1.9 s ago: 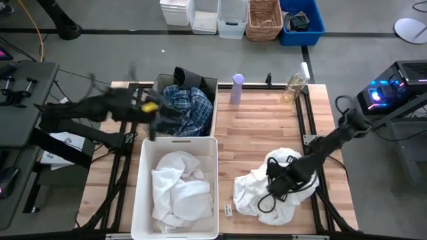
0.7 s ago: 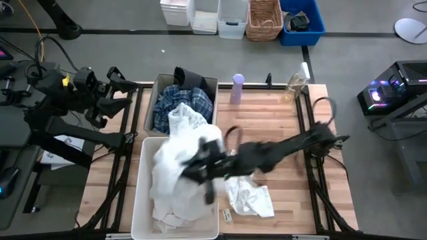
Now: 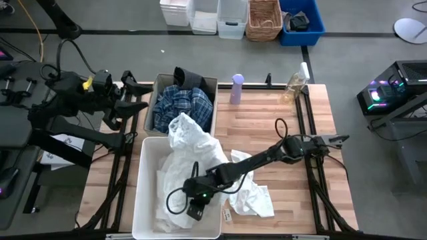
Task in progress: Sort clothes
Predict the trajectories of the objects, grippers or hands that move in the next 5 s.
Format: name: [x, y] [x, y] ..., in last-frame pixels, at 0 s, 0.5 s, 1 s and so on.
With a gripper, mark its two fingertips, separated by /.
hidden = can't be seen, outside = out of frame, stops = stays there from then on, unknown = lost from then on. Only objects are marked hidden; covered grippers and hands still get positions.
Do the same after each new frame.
large white garment: [195, 170] [199, 170] [199, 170] [199, 170] [199, 171] [197, 187] [195, 191] stops
robot's right gripper: [193, 211]/[193, 210] [191, 203]/[193, 193] [208, 147]/[216, 137] [207, 138]/[214, 129] [203, 141]/[206, 138] [196, 198]/[196, 198] [193, 200]/[193, 192] [230, 200]/[230, 184] [235, 188]/[238, 175] [216, 182]/[219, 167] [213, 174]/[215, 159]

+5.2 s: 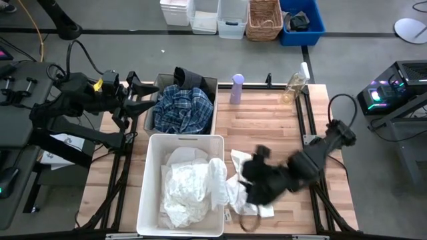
small white cloth with tag: [248, 189] [248, 189] [248, 189] [250, 189] [255, 189] [225, 152] [197, 185] stops
robot's left gripper: [158, 89]/[155, 101] [159, 86]/[157, 97] [168, 97]/[164, 106] [171, 163]/[169, 173] [157, 175]/[158, 186] [151, 152]/[150, 162] [141, 129]/[136, 141] [142, 130]/[138, 142] [143, 120]/[143, 121] [131, 124]/[131, 124] [144, 145]/[144, 145]
robot's right gripper: [238, 180]/[242, 166] [245, 214]/[248, 201] [243, 204]/[241, 191] [250, 197]/[248, 185] [253, 189]/[253, 188] [226, 153]/[226, 153] [188, 193]/[188, 193] [205, 192]/[205, 179] [230, 153]/[231, 151] [251, 146]/[251, 146] [253, 153]/[253, 153]

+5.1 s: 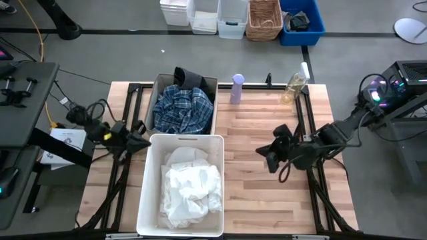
robot's left gripper: [149, 144]/[149, 144] [159, 135]/[159, 135] stops
robot's right gripper: [256, 151]/[256, 151] [274, 137]/[274, 137] [280, 137]/[280, 137] [263, 135]/[263, 135] [261, 140]/[261, 140] [260, 147]/[260, 147] [263, 149]/[263, 149] stops

